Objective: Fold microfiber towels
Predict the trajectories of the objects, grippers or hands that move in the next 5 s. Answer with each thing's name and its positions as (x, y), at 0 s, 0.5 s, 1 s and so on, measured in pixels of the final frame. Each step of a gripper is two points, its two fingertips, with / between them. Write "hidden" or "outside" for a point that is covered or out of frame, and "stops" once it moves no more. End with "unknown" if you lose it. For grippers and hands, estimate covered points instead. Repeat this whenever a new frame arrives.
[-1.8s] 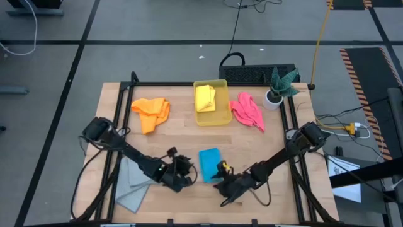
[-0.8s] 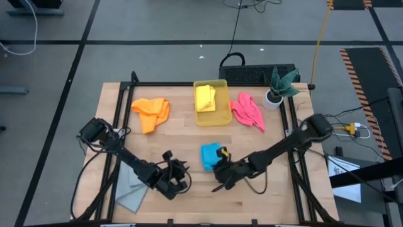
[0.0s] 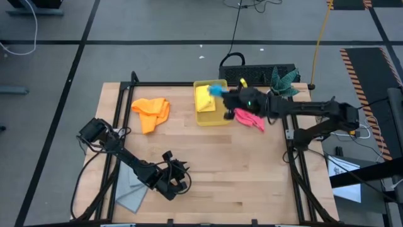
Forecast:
blue microfiber towel: (216, 91) (216, 91) (217, 93) (219, 96) (220, 98) (220, 99) (221, 100) (223, 101) stops
robot's left gripper: (187, 163)/(189, 167) (187, 162)/(189, 167) (187, 162)/(189, 167) (187, 162)/(189, 167) (187, 163)/(189, 167) (190, 160)/(192, 165) (190, 161)/(192, 165) (190, 161)/(193, 166) (190, 161)/(192, 166) (184, 161)/(187, 165) (167, 141)/(169, 145)
robot's right gripper: (220, 93)/(220, 93) (220, 87)/(220, 87) (217, 93)/(217, 93) (220, 105)/(220, 104) (218, 105)/(219, 100) (223, 94)/(223, 94) (224, 99)/(224, 99) (220, 90)/(220, 90) (221, 89)/(221, 89) (222, 126)/(222, 126) (236, 152)/(236, 152)

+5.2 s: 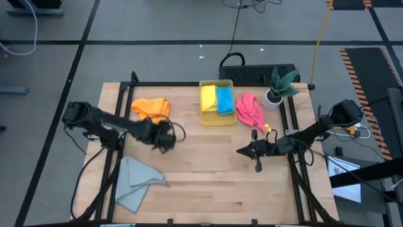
orange microfiber towel: (151, 113) (151, 114) (157, 119) (187, 149) (199, 167) (190, 162) (189, 159) (189, 158) (189, 157) (190, 156) (191, 154)
robot's left gripper: (158, 132)/(162, 136) (146, 123)/(152, 128) (154, 132)/(154, 132) (189, 148)/(189, 149) (185, 162)/(186, 164) (168, 132)/(171, 137) (187, 145)/(187, 153) (190, 140)/(190, 144) (192, 139)/(192, 142) (188, 139)/(188, 140) (195, 126)/(196, 126)

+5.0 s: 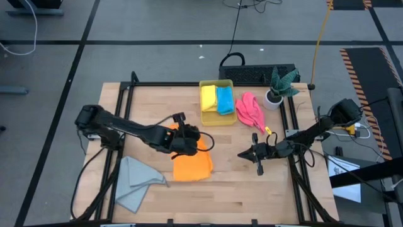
orange microfiber towel: (191, 154) (208, 141) (212, 140) (209, 149) (212, 184) (201, 157) (200, 155) (200, 154) (198, 155) (199, 157) (211, 176)
robot's left gripper: (195, 126)/(196, 126) (204, 121)/(204, 121) (203, 119)/(203, 120) (205, 144)/(205, 144) (205, 157)/(206, 158) (193, 121)/(194, 122) (188, 129)/(188, 129) (186, 131)/(187, 132) (186, 134)/(187, 136) (186, 136)/(187, 137) (188, 156)/(188, 157)
robot's right gripper: (238, 156)/(238, 156) (238, 158)/(238, 158) (220, 170)/(220, 163) (217, 151)/(219, 146) (230, 185)/(231, 178) (231, 167)/(232, 161) (214, 166)/(214, 159) (195, 153)/(195, 147) (188, 147)/(188, 142) (192, 147)/(192, 146) (224, 169)/(224, 169)

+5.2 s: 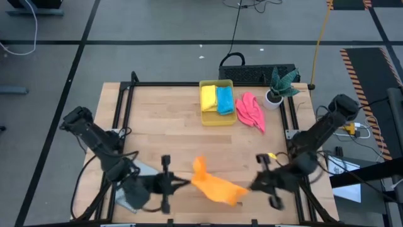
orange microfiber towel: (217, 185) (218, 187) (220, 163) (218, 178) (215, 165) (213, 159) (213, 169) (213, 179) (212, 173) (212, 165) (212, 169)
robot's left gripper: (192, 180)/(192, 180) (191, 150)/(191, 150) (189, 162)/(189, 162) (187, 173)/(187, 173) (186, 131)/(186, 131) (186, 136)/(186, 137) (190, 183)/(190, 183) (191, 162)/(191, 162) (186, 134)/(186, 134) (184, 144)/(184, 144) (183, 170)/(183, 170)
robot's right gripper: (249, 190)/(249, 190) (248, 154)/(248, 154) (253, 175)/(253, 175) (265, 175)/(265, 175) (246, 138)/(246, 138) (242, 139)/(242, 139) (265, 194)/(265, 194) (246, 166)/(246, 166) (242, 137)/(242, 137) (239, 147)/(239, 147) (241, 172)/(241, 172)

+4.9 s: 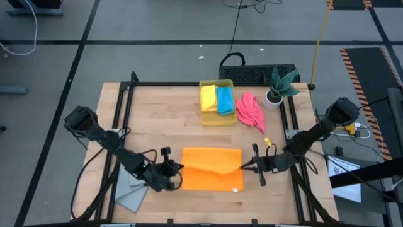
orange microfiber towel: (212, 169) (212, 170) (213, 172) (213, 172) (212, 172) (212, 172) (211, 172) (208, 173) (205, 173) (212, 170) (215, 167)
robot's left gripper: (184, 165)/(184, 166) (184, 177)/(184, 177) (183, 185)/(183, 185) (183, 183)/(183, 183) (182, 180)/(182, 184) (185, 182)/(184, 190) (185, 166)/(186, 173) (189, 173)/(190, 181) (181, 151)/(184, 157) (194, 166)/(197, 174) (189, 167)/(191, 175)
robot's right gripper: (240, 168)/(240, 168) (242, 180)/(242, 180) (244, 185)/(244, 185) (244, 186)/(244, 186) (244, 188)/(243, 185) (239, 188)/(237, 184) (242, 183)/(242, 183) (237, 175)/(237, 175) (233, 175)/(233, 175) (236, 165)/(236, 165) (237, 165)/(237, 165)

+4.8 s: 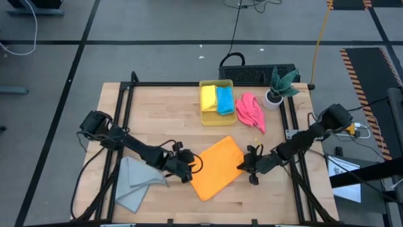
orange microfiber towel: (215, 168) (215, 167) (215, 166) (218, 170) (213, 178) (211, 177) (209, 174) stops
robot's left gripper: (193, 158)/(195, 165) (193, 183)/(193, 191) (207, 160)/(208, 168) (200, 164)/(201, 171) (199, 156)/(201, 163) (191, 141)/(194, 147) (189, 142)/(193, 148) (190, 140)/(194, 145) (188, 138)/(193, 144) (190, 141)/(193, 146) (194, 143)/(197, 147)
robot's right gripper: (237, 168)/(237, 168) (236, 152)/(236, 152) (231, 168)/(231, 168) (236, 159)/(236, 159) (229, 170)/(229, 170) (227, 174)/(227, 174) (225, 149)/(226, 146) (222, 148)/(224, 142) (226, 145)/(228, 141) (226, 146)/(228, 141) (221, 146)/(223, 142)

